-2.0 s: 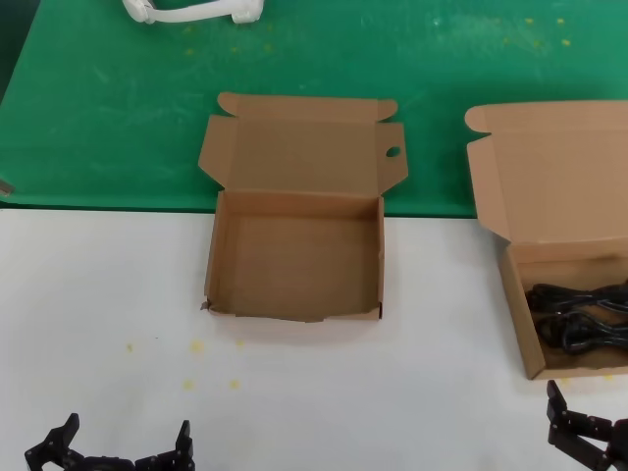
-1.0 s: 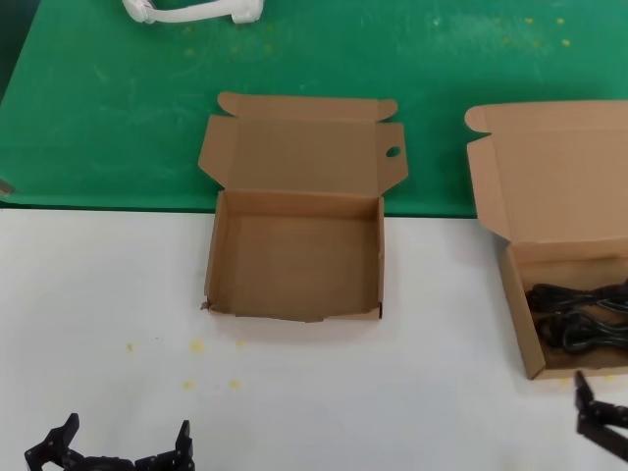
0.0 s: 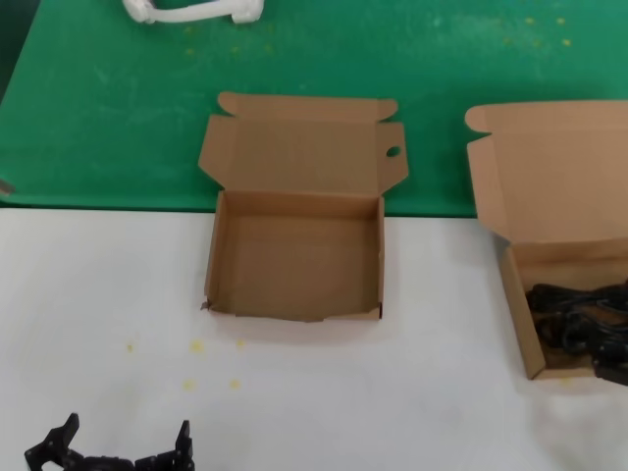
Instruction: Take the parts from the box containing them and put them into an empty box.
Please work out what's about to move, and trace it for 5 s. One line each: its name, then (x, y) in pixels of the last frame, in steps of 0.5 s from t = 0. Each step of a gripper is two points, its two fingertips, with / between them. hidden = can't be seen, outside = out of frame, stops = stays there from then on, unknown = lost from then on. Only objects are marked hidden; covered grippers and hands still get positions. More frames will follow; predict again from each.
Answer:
black coiled power cable: (595, 333) (595, 333) (595, 333) (595, 333) (595, 333) (592, 325) (587, 312) (583, 298) (590, 281) (596, 264) (557, 233)
black coiled power cable: (586, 298) (586, 298) (586, 298) (585, 297) (585, 296) (585, 291) (585, 283) stops
large open cardboard box: (573, 237) (573, 237) (573, 237) (573, 237) (573, 237) (575, 235) (578, 231) (581, 227) stops
right gripper: (581, 320)/(626, 261) (579, 322)/(626, 259) (577, 324)/(626, 257) (572, 318)/(622, 252) (568, 312)/(616, 247) (558, 303)/(596, 249) (545, 291)/(567, 255) (532, 280)/(538, 261) (542, 270)/(549, 252) (551, 261)/(560, 243) (523, 234)/(532, 216)

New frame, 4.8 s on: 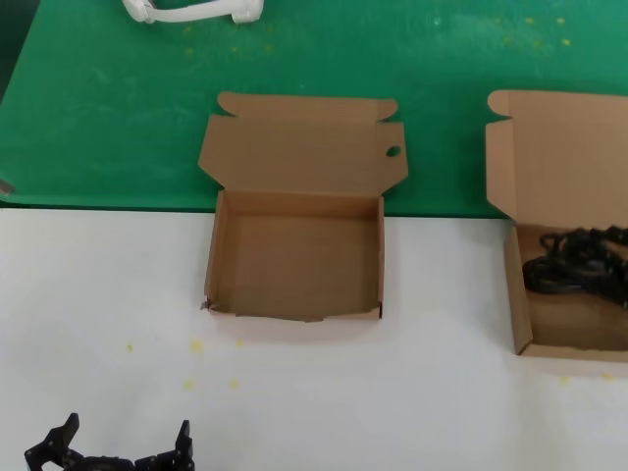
black coiled power cable: (601, 253) (493, 203) (350, 193) (266, 212) (257, 230) (238, 246) (227, 256) stops
right gripper: (557, 255)/(567, 237) (472, 202)/(480, 185) (333, 188)/(340, 171) (247, 206)/(253, 189) (232, 230)/(239, 196) (295, 225)/(325, 169) (382, 221)/(445, 148) (456, 225)/(550, 146) (456, 243)/(558, 169) (465, 267)/(572, 207) (486, 295)/(597, 249)

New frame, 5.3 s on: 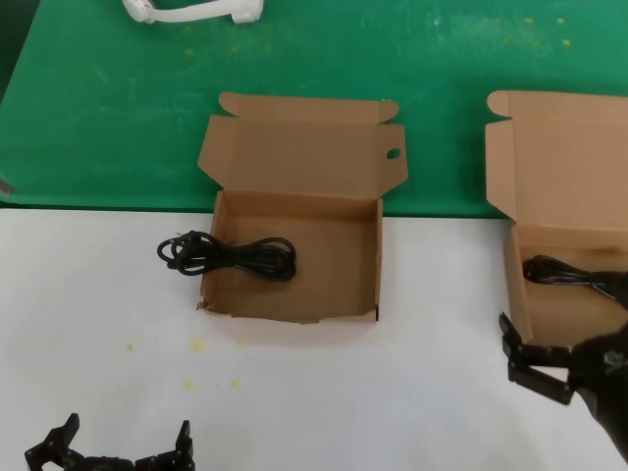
right gripper: (502, 314)/(616, 276) (534, 356)/(626, 329) (551, 380)/(626, 359) stops

